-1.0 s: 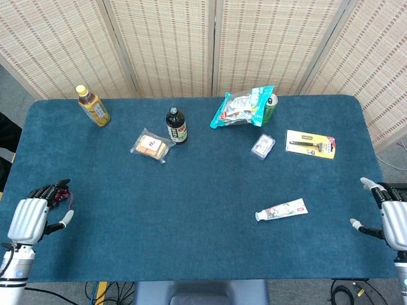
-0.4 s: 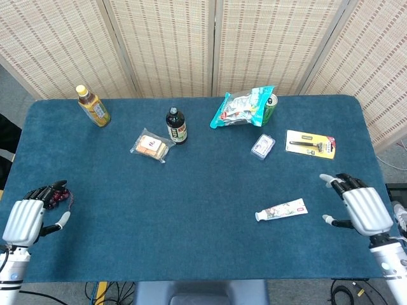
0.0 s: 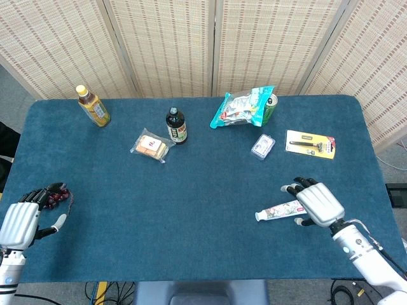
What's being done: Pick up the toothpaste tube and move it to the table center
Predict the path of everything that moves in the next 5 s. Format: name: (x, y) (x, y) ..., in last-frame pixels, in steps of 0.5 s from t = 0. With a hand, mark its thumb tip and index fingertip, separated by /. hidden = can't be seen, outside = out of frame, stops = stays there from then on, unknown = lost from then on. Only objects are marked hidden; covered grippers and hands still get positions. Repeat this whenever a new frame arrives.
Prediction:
white toothpaste tube: (283, 210) (283, 210) (283, 210) (283, 210) (284, 210) (282, 209) (276, 206) (264, 200) (246, 196) (235, 197) (229, 200)
left robot hand: (65, 215)/(63, 184) (61, 217)/(58, 186) (62, 218)/(58, 187) (62, 218)/(59, 187) (63, 219)/(60, 187) (65, 218)/(63, 187) (78, 212)/(80, 181) (107, 203)/(120, 174) (138, 210)/(158, 184) (162, 219)/(188, 196) (172, 219)/(198, 199)
right robot hand: (296, 220)/(282, 189) (282, 222)/(268, 194) (275, 222)/(264, 201) (276, 222)/(267, 203) (277, 221)/(268, 204) (275, 219)/(267, 203) (270, 215)/(262, 197) (259, 205)/(248, 186) (242, 201)/(229, 183) (230, 202)/(218, 184) (225, 205)/(212, 188)

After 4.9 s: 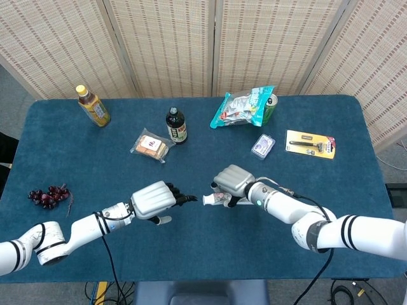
left robot hand: (171, 219)/(197, 199) (175, 219)/(201, 199) (175, 217)/(200, 200) (174, 217)/(199, 200) (172, 216)/(198, 199) (171, 215)/(194, 200) (172, 215)/(196, 199) (159, 206)/(182, 187) (146, 199)/(167, 178) (132, 198)/(150, 174) (108, 195)/(118, 167)
right robot hand: (226, 205)/(213, 187) (222, 206)/(209, 189) (220, 206)/(207, 189) (219, 206)/(206, 189) (221, 205)/(208, 188) (221, 204)/(209, 186) (219, 204)/(206, 186) (224, 203)/(212, 186) (228, 202)/(214, 185) (236, 194)/(219, 176) (271, 180)/(260, 155)

